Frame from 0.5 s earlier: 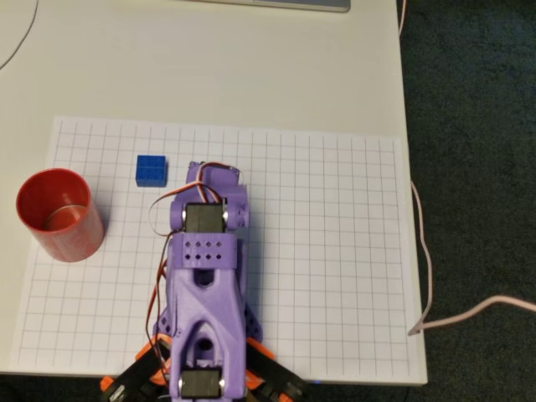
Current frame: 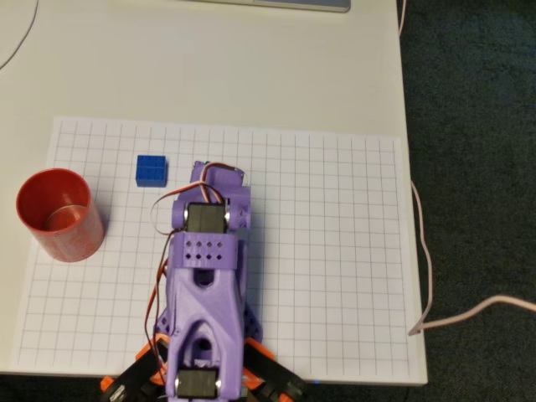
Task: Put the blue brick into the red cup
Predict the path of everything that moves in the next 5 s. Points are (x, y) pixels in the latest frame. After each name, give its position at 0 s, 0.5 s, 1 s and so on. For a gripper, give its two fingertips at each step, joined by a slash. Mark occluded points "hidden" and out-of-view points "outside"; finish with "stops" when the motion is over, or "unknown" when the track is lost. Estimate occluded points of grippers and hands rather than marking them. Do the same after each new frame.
gripper: (217, 187)/(217, 187) (228, 187)/(228, 187) (247, 138)/(247, 138) (180, 126)/(180, 126) (148, 164)/(148, 164) (135, 181)/(135, 181) (148, 159)/(148, 159) (143, 174)/(155, 114) (154, 186)/(171, 116) (145, 200)/(157, 134) (155, 190)/(157, 172)

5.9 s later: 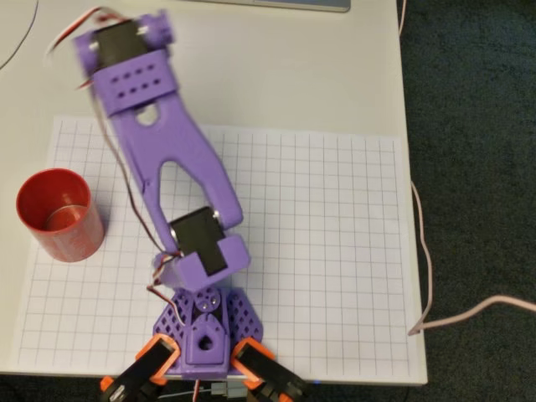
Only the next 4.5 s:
blue brick: hidden hidden (44, 203) (52, 214) (59, 224) stops
gripper: (111, 103)/(105, 78) (37, 210)/(22, 190) (50, 210)/(34, 190) (60, 197)/(44, 176) (67, 192)/(9, 104) (71, 197)/(52, 169) (92, 95)/(92, 95) (240, 50)/(240, 50) (237, 113)/(237, 113) (221, 185)/(221, 185)

